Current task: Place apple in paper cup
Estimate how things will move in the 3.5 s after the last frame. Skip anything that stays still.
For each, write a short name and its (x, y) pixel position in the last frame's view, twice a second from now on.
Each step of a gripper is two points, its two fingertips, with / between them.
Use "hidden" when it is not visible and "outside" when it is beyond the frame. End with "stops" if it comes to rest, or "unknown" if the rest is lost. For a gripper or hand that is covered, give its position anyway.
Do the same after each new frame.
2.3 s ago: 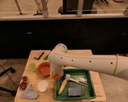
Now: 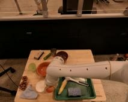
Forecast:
red apple: (50, 89) (49, 86) (47, 84) (44, 84) (41, 84) stops
robot's right gripper: (50, 89)/(48, 89) (49, 86)/(48, 86) (47, 84)/(46, 85) (45, 84)/(43, 84) (41, 84)/(39, 85) (41, 84)/(39, 85) (41, 85)/(39, 85) (45, 84)/(34, 86)

